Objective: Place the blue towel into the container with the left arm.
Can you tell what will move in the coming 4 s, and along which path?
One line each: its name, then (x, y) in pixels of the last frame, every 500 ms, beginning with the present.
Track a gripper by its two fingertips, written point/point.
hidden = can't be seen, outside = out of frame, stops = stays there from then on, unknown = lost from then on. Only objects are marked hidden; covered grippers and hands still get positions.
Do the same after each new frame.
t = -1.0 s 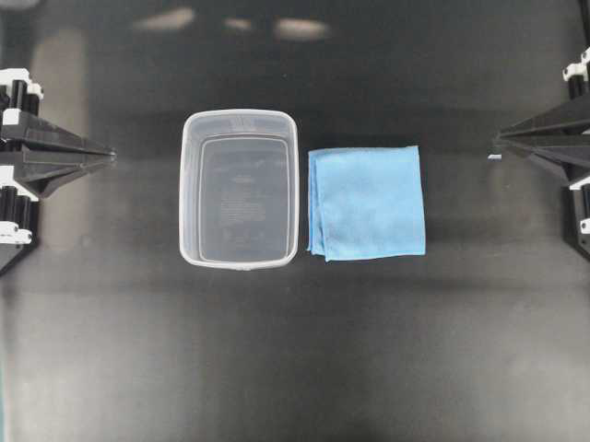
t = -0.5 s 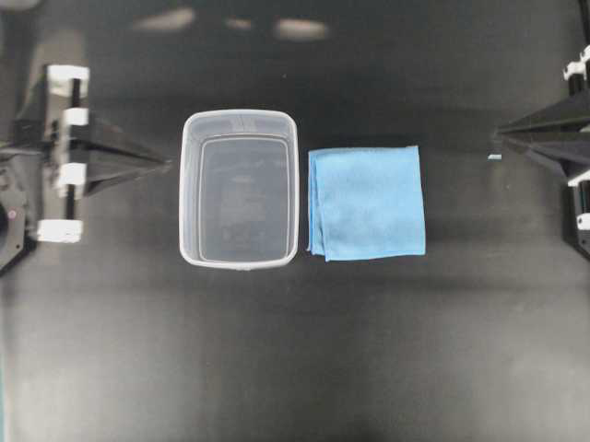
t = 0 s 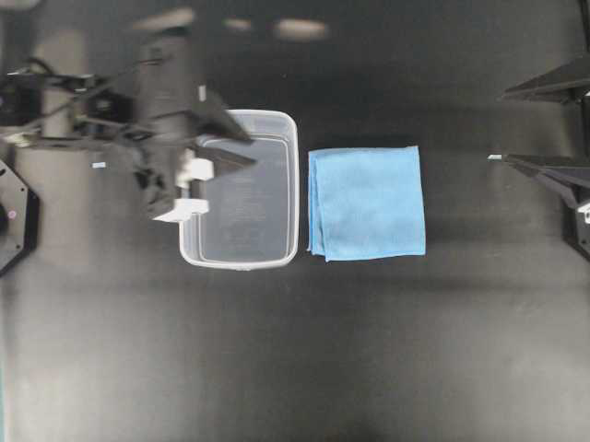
blue towel: (367, 203) (367, 203) (367, 203) (353, 198) (319, 187) (285, 176) (260, 176) (255, 186) (251, 193)
robot's left gripper: (252, 133)/(254, 162) (343, 125)/(347, 192) (380, 177)/(380, 236) (371, 191)/(371, 229) (391, 196)/(391, 205) (303, 140)/(303, 150) (252, 159)/(252, 169) (249, 159)/(249, 187) (248, 131)/(252, 197)
robot's right gripper: (513, 168)/(508, 88) (538, 161)/(532, 78) stops

